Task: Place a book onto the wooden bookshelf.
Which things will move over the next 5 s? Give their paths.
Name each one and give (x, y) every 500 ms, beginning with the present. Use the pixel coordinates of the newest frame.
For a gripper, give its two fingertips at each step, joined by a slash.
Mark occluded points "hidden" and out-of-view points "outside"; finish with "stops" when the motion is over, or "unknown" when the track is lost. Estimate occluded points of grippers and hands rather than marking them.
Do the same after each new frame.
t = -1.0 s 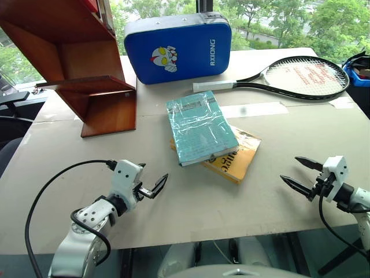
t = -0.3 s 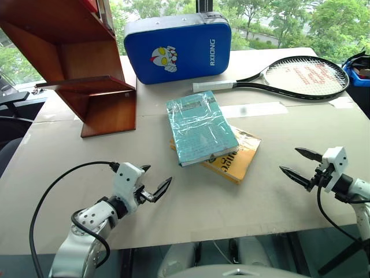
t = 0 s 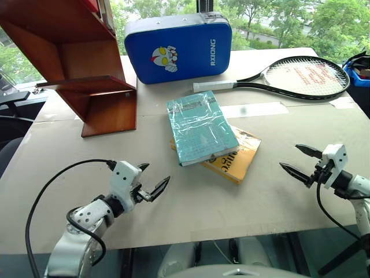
teal plastic-wrapped book: (201, 128) (201, 128) (201, 128) (203, 126) (242, 63) (178, 19) (135, 39) (96, 56) (68, 66) (66, 72) (73, 71)
left gripper: (149, 164)/(170, 176) (161, 156)/(177, 162) (183, 164)/(188, 152) (191, 163)/(195, 155) (198, 127)/(203, 123) (120, 30)/(119, 22) (78, 46)/(75, 39) (43, 64)/(39, 58) (16, 76)/(10, 71) outside (0, 139)/(38, 135)
right gripper: (295, 145)/(279, 163) (289, 146)/(276, 166) (294, 144)/(284, 173) (295, 145)/(285, 173) (298, 122)/(284, 148) (288, 87)/(276, 113) (283, 72)/(272, 94) (285, 71)/(272, 89) (283, 72)/(269, 90) (281, 75)/(267, 93) (280, 87)/(267, 105)

